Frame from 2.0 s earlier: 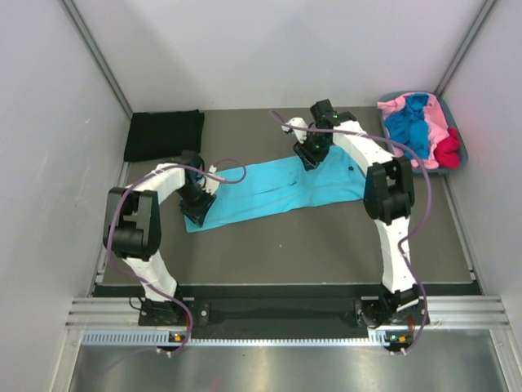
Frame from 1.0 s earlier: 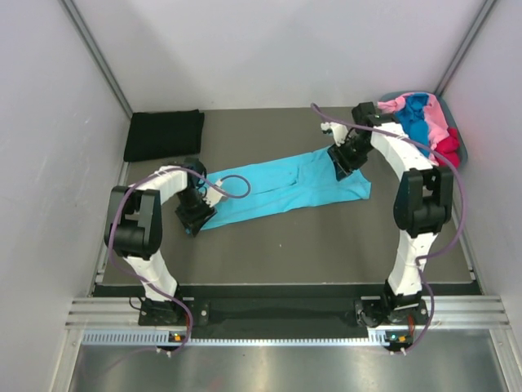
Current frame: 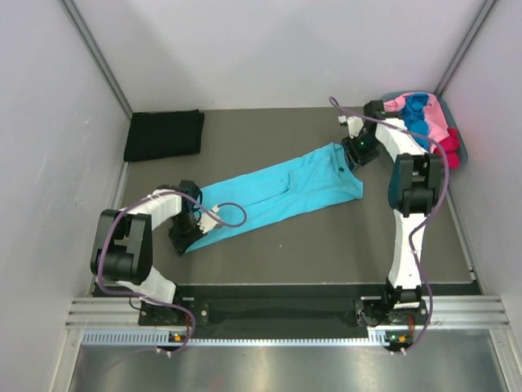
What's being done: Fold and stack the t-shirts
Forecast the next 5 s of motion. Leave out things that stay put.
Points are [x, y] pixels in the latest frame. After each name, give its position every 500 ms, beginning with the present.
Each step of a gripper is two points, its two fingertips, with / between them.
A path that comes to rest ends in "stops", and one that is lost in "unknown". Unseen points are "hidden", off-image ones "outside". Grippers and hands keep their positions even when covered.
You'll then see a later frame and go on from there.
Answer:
turquoise t-shirt: [271, 194] [269, 195] [267, 196] [264, 193] [262, 190] [261, 189] [262, 189] [266, 192] stops
robot's left gripper: [181, 255]/[181, 255] [179, 260]/[179, 260] [179, 258]/[179, 258] [182, 246]/[182, 246] [215, 256]/[215, 256] [242, 252]/[242, 252] [264, 267]/[264, 267] [293, 246]/[291, 253] [273, 162]/[277, 166] [259, 136]/[268, 136] [252, 139]/[261, 139]
robot's right gripper: [352, 170]/[361, 165] [345, 170]/[354, 166] [342, 169]/[343, 169] [335, 158]/[335, 158] [317, 128]/[317, 128] [296, 120]/[296, 120] [287, 111]/[287, 111] [281, 108]/[289, 100] [295, 105]/[307, 99] [301, 146]/[313, 141] [307, 163]/[319, 158]

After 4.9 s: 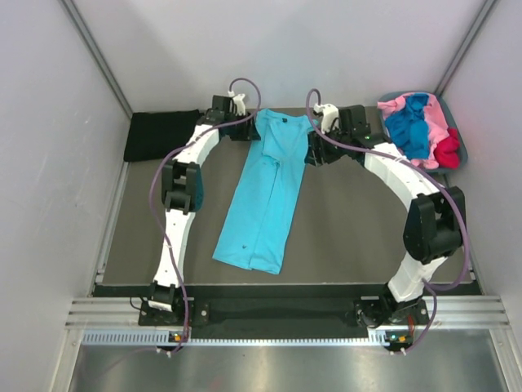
turquoise t-shirt: [266, 192] [266, 192] [266, 192] [266, 192] [266, 192] [266, 192] [266, 192] [269, 183] [271, 174] [273, 167] [274, 165]
robot's left gripper: [251, 139]/[261, 139] [236, 151]/[246, 151] [212, 202]/[221, 200] [210, 224]/[219, 221] [211, 250]/[220, 246] [214, 257]/[223, 253] [218, 254]/[219, 254] [218, 231]/[218, 231] [223, 206]/[223, 206] [231, 180]/[231, 180] [247, 169]/[247, 169]
robot's right gripper: [307, 160]/[318, 155] [307, 194]/[318, 192] [296, 231]/[305, 233] [281, 251]/[288, 253] [279, 265]/[286, 268] [273, 273]/[279, 275] [278, 271]/[280, 272] [287, 258]/[287, 258] [291, 223]/[291, 223] [292, 201]/[292, 201] [298, 180]/[298, 180]

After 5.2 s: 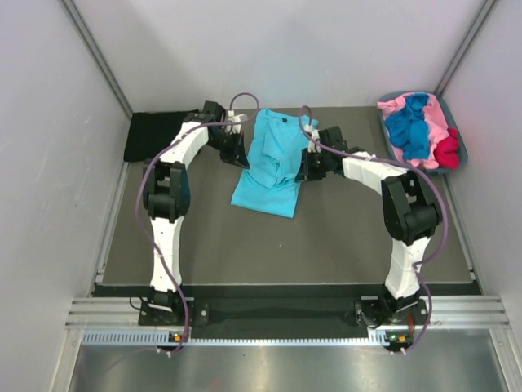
turquoise t-shirt: [274, 164] [274, 163] [275, 162] [275, 162] [275, 162] [275, 162] [277, 162] [281, 161] [282, 156] stops
robot's left gripper: [249, 167]/[249, 167] [249, 161]/[249, 161] [226, 173]/[240, 171] [226, 204]/[239, 198] [235, 202]/[242, 199] [238, 201]/[238, 201] [242, 205]/[242, 205] [254, 198]/[254, 198] [254, 174]/[254, 174] [259, 164]/[259, 164] [253, 141]/[253, 141]
robot's right gripper: [297, 179]/[297, 179] [299, 170]/[299, 170] [298, 183]/[308, 183] [289, 217]/[298, 222] [285, 213]/[292, 217] [290, 211]/[291, 212] [299, 209]/[299, 209] [313, 197]/[313, 197] [316, 174]/[316, 174] [314, 150]/[314, 150] [308, 127]/[308, 127]

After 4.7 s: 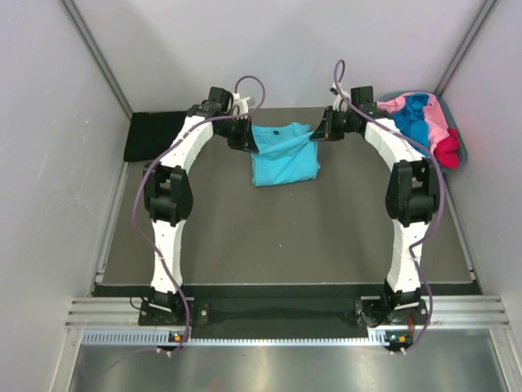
turquoise t-shirt: [284, 154] [283, 151] [282, 150] [282, 150] [282, 150] [282, 150] [279, 149] [234, 142] [215, 136] [199, 129] [189, 125]
robot's left gripper: [258, 152]/[258, 152] [254, 140]/[255, 140] [235, 129]/[252, 130] [232, 149]/[249, 145] [240, 156]/[253, 149] [258, 156]/[266, 151] [259, 152]/[260, 152] [216, 140]/[217, 140] [197, 127]/[198, 127] [181, 118]/[182, 118] [171, 111]/[172, 112]
robot's right gripper: [312, 139]/[312, 139] [305, 126]/[305, 126] [305, 115]/[312, 115] [302, 127]/[308, 127] [304, 140]/[311, 140] [307, 146]/[313, 146] [310, 157]/[317, 156] [316, 150]/[323, 149] [316, 151]/[323, 150] [316, 158]/[323, 157] [316, 158]/[323, 157]

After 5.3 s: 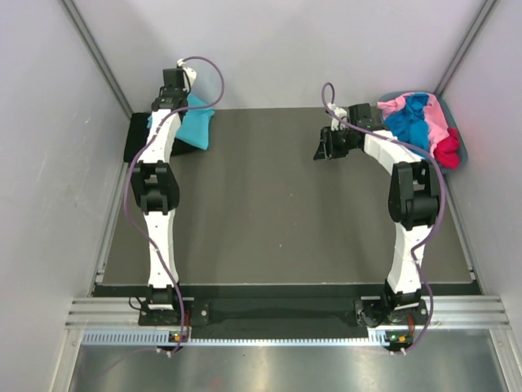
turquoise t-shirt: [183, 122] [177, 122] [171, 121] stops
robot's left gripper: [164, 106]/[165, 106] [148, 110]/[149, 110] [147, 120]/[148, 120] [131, 103]/[153, 113] [192, 114]/[212, 126] [224, 99]/[247, 111] [195, 52]/[220, 68] [153, 73]/[180, 83] [123, 78]/[150, 83] [150, 125]/[169, 121] [139, 129]/[157, 125]
robot's right gripper: [315, 159]/[322, 158] [311, 160]/[318, 159] [309, 161]/[316, 160] [308, 162]/[314, 160] [309, 156]/[318, 153] [303, 146]/[315, 142] [302, 147]/[314, 143] [300, 149]/[312, 144] [292, 153]/[304, 148] [291, 156]/[302, 150] [291, 157]/[302, 151]

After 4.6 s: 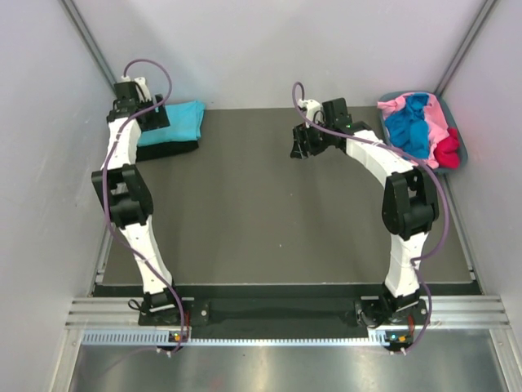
turquoise t-shirt: [170, 123] [170, 123] [170, 123] [170, 123] [170, 123] [170, 123] [168, 123] [165, 123] [163, 124] [160, 126] [158, 130]
robot's left gripper: [148, 127]/[168, 123] [138, 131]/[156, 127] [122, 137]/[139, 131] [132, 143]/[144, 139] [135, 141]/[142, 139] [141, 139]/[141, 139] [137, 133]/[137, 133] [129, 133]/[129, 133] [125, 135]/[125, 135] [122, 140]/[122, 140] [122, 148]/[122, 148]
robot's right gripper: [291, 156]/[302, 150] [291, 158]/[302, 152] [289, 163]/[300, 157] [288, 167]/[299, 161] [285, 169]/[296, 162] [285, 171]/[296, 164] [282, 170]/[293, 163] stops

